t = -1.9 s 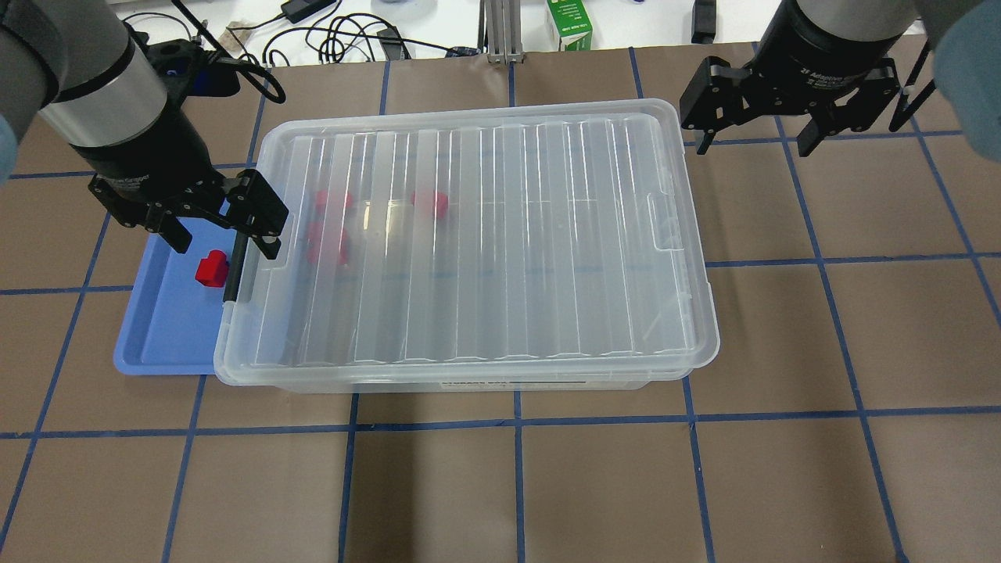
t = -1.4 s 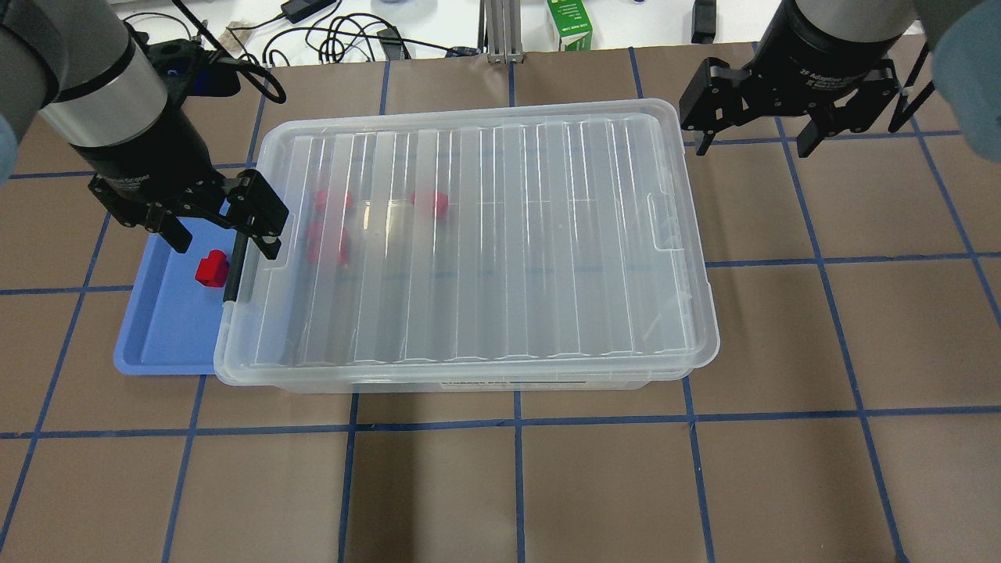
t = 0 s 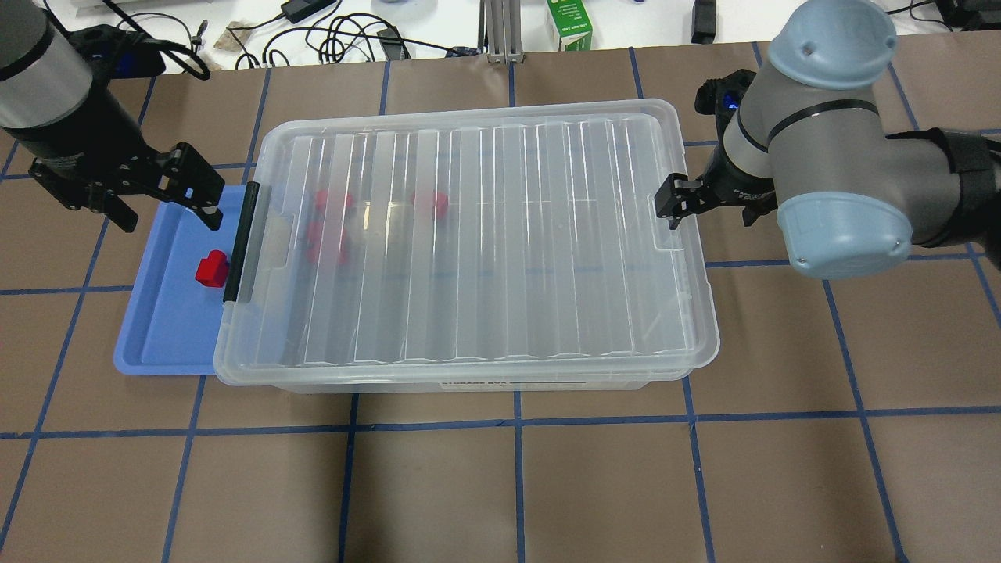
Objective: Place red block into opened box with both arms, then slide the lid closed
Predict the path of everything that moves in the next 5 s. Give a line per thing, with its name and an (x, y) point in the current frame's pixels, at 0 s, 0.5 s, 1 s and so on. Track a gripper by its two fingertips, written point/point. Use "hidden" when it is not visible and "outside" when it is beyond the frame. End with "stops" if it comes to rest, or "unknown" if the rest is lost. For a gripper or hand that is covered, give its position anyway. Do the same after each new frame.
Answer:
clear plastic lid: (468, 246) (468, 246) (501, 245) (539, 243) (571, 242) (599, 242) (622, 242) (646, 242) stops
red block: (211, 269) (211, 269) (211, 269) (211, 269) (211, 269) (211, 269) (210, 272) (199, 259) (160, 216) (129, 170) (193, 161)
robot's left gripper: (137, 226)/(214, 224) (86, 211)/(152, 215) (116, 226)/(173, 230) (141, 235)/(194, 239) (167, 255)/(215, 258) (181, 269)/(227, 272) (193, 274)/(233, 277) (201, 266)/(218, 268) (164, 220)/(183, 222) (125, 171)/(148, 174) (193, 164)/(217, 166)
robot's right gripper: (675, 221)/(743, 219) (677, 226)/(744, 222) (709, 223)/(776, 216) (750, 220)/(817, 209) (783, 219)/(852, 205) (811, 220)/(880, 206) (835, 222)/(905, 207) (865, 226)/(936, 211) (870, 222)/(943, 209) (926, 178)/outside (950, 161)/outside

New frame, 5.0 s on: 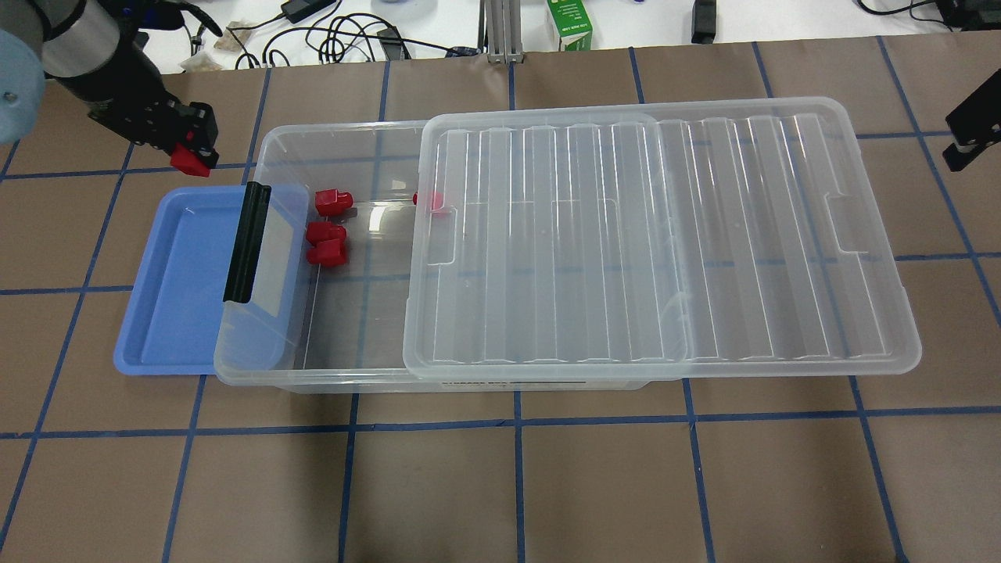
red block: (191, 159) (276, 208) (314, 248) (336, 265) (348, 274) (353, 280) (357, 285) stops
robot's left gripper: (189, 163)/(213, 165) (278, 215)/(301, 215) (313, 254)/(335, 254) (336, 272)/(357, 272) (346, 279)/(365, 279) (349, 287)/(369, 287) (353, 291)/(372, 291) (343, 290)/(381, 289) (326, 261)/(379, 261) (287, 229)/(348, 230) (237, 208)/(309, 211)
robot's right gripper: (953, 161)/outside (810, 153)/(908, 149) (759, 156)/(856, 152) (762, 156)/(860, 151) (762, 156)/(860, 151) (762, 157)/(860, 151) (762, 158)/(859, 152) (764, 157)/(862, 152) (764, 161)/(861, 155) (828, 146)/(925, 134) (931, 175)/outside

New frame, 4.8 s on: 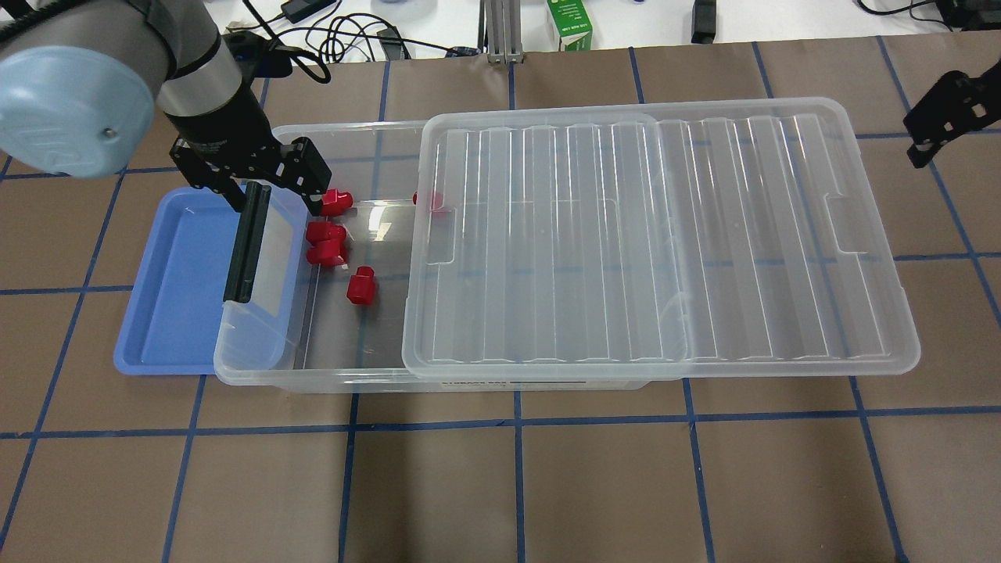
clear plastic lid: (651, 242) (649, 242) (647, 242) (639, 242) (607, 243) (573, 244) (531, 245) (495, 246) (475, 246) stops
robot's left gripper: (247, 209)/(316, 212) (228, 226)/(304, 227) (229, 252)/(305, 254) (234, 260)/(309, 261) (233, 261)/(308, 262) (233, 260)/(308, 261) (228, 255)/(305, 256) (221, 259)/(299, 260) (221, 260)/(299, 262) (223, 259)/(300, 261) (222, 253)/(299, 254)
robot's right gripper: (916, 158)/outside (918, 216)/(994, 201) (897, 239)/(968, 225) (882, 242)/(953, 234) (848, 242)/(918, 238) (809, 239)/(877, 233) (766, 236)/(832, 227) (727, 237)/(792, 226) (709, 237)/(774, 226) (708, 228)/(773, 216) (733, 193)/(809, 180)

